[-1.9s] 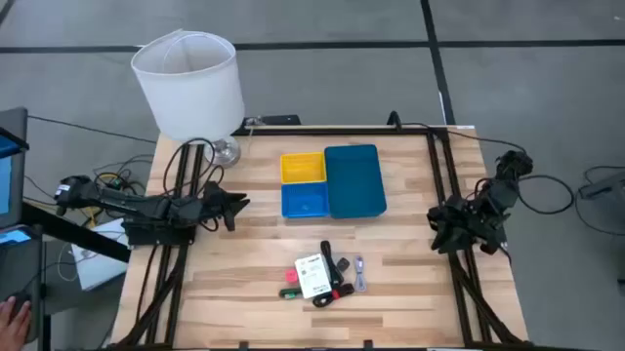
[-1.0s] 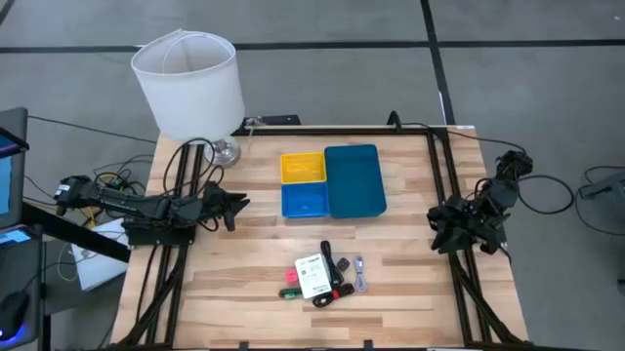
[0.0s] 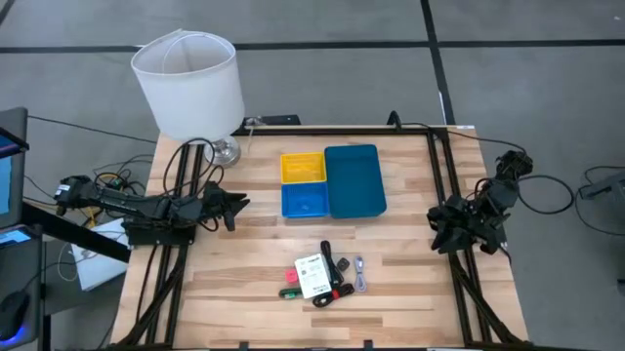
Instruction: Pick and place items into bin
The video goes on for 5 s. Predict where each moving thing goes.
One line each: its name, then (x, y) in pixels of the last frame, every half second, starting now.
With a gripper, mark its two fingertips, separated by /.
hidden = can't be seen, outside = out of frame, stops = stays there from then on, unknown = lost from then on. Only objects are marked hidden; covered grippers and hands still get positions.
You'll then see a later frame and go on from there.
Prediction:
robot's right gripper: (438, 252)/(432, 249) (438, 252)/(432, 249) (438, 252)/(432, 249) (438, 252)/(432, 249) (432, 246)/(427, 242) (421, 219)/(417, 215) (410, 183)/(409, 178) (379, 201)/(380, 194) (370, 234)/(373, 229) (367, 263)/(371, 260) (357, 275)/(362, 272)

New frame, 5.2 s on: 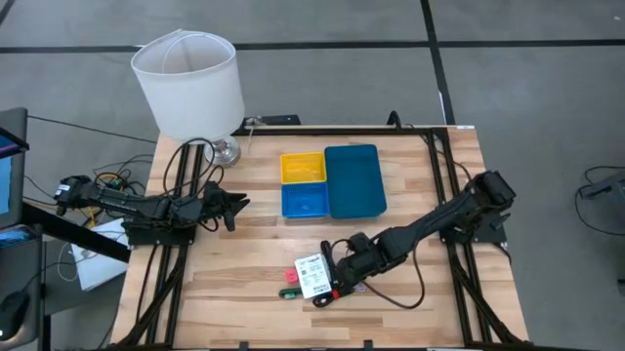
white coiled cable: (359, 274) (359, 274) (359, 274) (359, 274) (358, 274) (356, 253) (352, 224) (352, 202) (350, 187) (341, 197) (341, 197)
robot's right gripper: (357, 274)/(362, 271) (357, 277)/(362, 274) (358, 277)/(364, 273) (359, 276)/(365, 272) (361, 279)/(367, 275) (364, 278)/(365, 277) (350, 238)/(352, 238) (350, 179)/(352, 178) (351, 178)/(356, 176) (352, 193)/(360, 188) (350, 262)/(352, 251)

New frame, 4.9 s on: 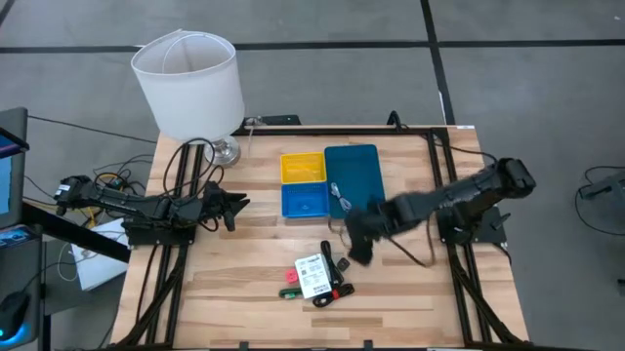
black cable with red strap: (333, 295) (333, 295) (333, 295) (334, 295) (335, 295) (338, 293) (340, 294) (341, 295) (342, 295) (343, 292) (346, 290)
robot's right gripper: (352, 243)/(356, 232) (346, 295)/(345, 284) (348, 302)/(348, 292) (349, 300)/(349, 290) (351, 298)/(351, 293) (355, 300)/(355, 298) (357, 303)/(357, 302) (357, 304)/(357, 300) (359, 306)/(359, 304) (368, 315)/(368, 315) (367, 305)/(367, 305)

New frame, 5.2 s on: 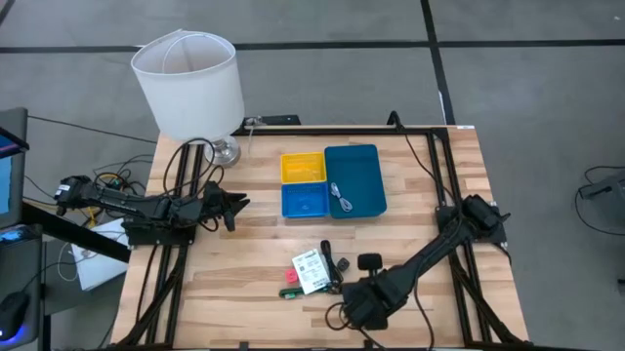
black cable with red strap: (347, 289) (348, 240) (350, 197) (355, 179) (359, 183) stops
robot's right gripper: (365, 291)/(365, 291) (365, 230)/(365, 230) (362, 188)/(362, 188) (362, 178)/(365, 174) (342, 214)/(347, 208) (324, 241)/(329, 234) (320, 247)/(327, 239) (321, 251)/(328, 243) (323, 253)/(329, 245) (324, 250)/(328, 245) (326, 247)/(326, 247)

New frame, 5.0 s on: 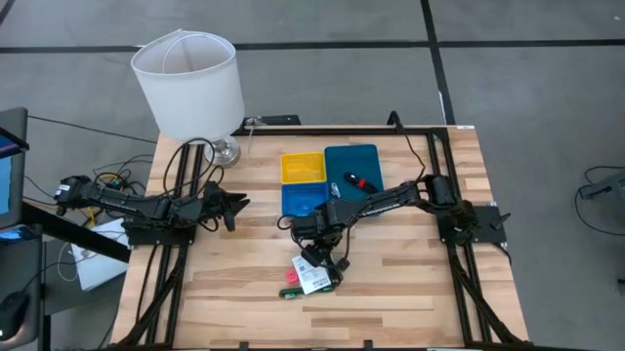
black bundled cable: (331, 263) (331, 263) (331, 263) (331, 262) (335, 257) (340, 252) (335, 237) (330, 244) stops
small black adapter: (343, 264) (343, 264) (343, 264) (344, 263) (353, 257) (362, 249) stops
robot's right gripper: (326, 247)/(326, 247) (326, 248)/(327, 247) (324, 249)/(328, 245) (325, 252)/(329, 248) (329, 249)/(329, 249) (333, 241)/(333, 241) (329, 200)/(329, 200) (334, 207)/(335, 205) (326, 239)/(330, 232) (332, 251)/(335, 244) (335, 251)/(338, 245)

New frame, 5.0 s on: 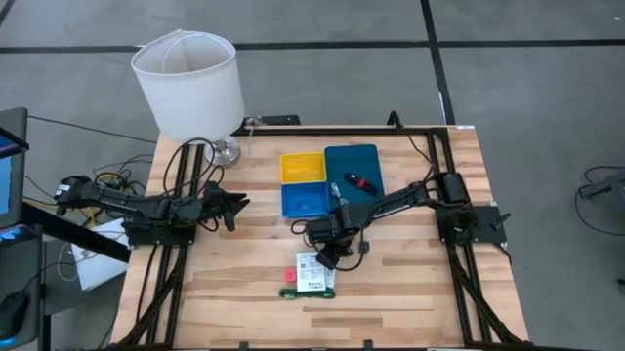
black bundled cable: (330, 244) (330, 241) (332, 229) (338, 204) (344, 179) stops
robot's left gripper: (247, 196)/(250, 200) (247, 196)/(250, 200) (247, 196)/(250, 200) (247, 196)/(250, 200) (247, 196)/(250, 200) (247, 196)/(250, 200) (247, 195)/(250, 199) (253, 205)/(252, 206) (238, 218)/(234, 220) (259, 258)/(259, 262) (271, 294)/(272, 299)
robot's right gripper: (335, 251)/(338, 245) (337, 251)/(339, 249) (331, 233)/(333, 230) (347, 176)/(355, 171) (346, 184)/(358, 174) (359, 219)/(367, 207) (371, 231)/(381, 218) (388, 224)/(394, 207) (397, 219)/(401, 201) (400, 219)/(403, 200) (412, 228)/(412, 209)

